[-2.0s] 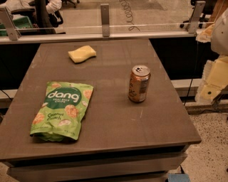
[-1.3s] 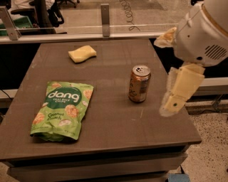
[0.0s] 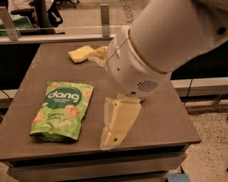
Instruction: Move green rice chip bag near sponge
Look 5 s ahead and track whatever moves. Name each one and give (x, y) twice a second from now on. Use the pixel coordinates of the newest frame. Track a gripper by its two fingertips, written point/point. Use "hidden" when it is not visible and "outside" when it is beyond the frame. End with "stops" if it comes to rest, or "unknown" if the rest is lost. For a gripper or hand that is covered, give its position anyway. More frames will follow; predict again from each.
green rice chip bag: (63, 110) (63, 110) (63, 110) (63, 110) (63, 110) (62, 110) (61, 109) (62, 107) (64, 101) (69, 95) (79, 80)
robot gripper with yellow fingers: (106, 147)/(89, 57) (98, 142)/(85, 63) (91, 138)/(80, 69) (82, 136)/(75, 75) (70, 139)/(69, 79) (59, 140)/(63, 86) (55, 137)/(60, 95) (56, 129)/(60, 101) (64, 115)/(65, 104) (71, 105)/(72, 95) (85, 84)/(86, 75)

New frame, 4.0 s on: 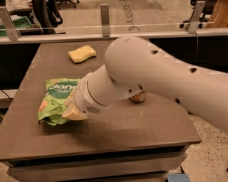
green rice chip bag: (64, 101) (69, 95) (79, 80) (88, 63) (91, 60) (101, 56) (114, 48) (123, 44) (125, 45) (123, 47) (117, 49)
robot gripper with yellow fingers: (64, 115)/(65, 104) (71, 105)/(72, 95) (85, 84)/(86, 75) (96, 63)/(96, 54) (100, 59)/(100, 50) (111, 55)/(110, 46) (126, 46)/(125, 37) (136, 41)/(134, 33) (138, 43)/(136, 36) (135, 45)/(133, 38) (128, 48)/(127, 42)

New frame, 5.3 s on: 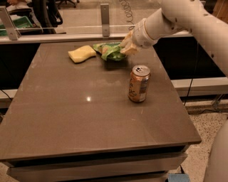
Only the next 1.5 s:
green rice chip bag: (112, 51) (107, 52) (105, 53) (105, 55)
robot gripper with yellow fingers: (121, 52)/(121, 45) (115, 54)/(115, 48) (112, 55)/(112, 49) (114, 67)/(113, 37)

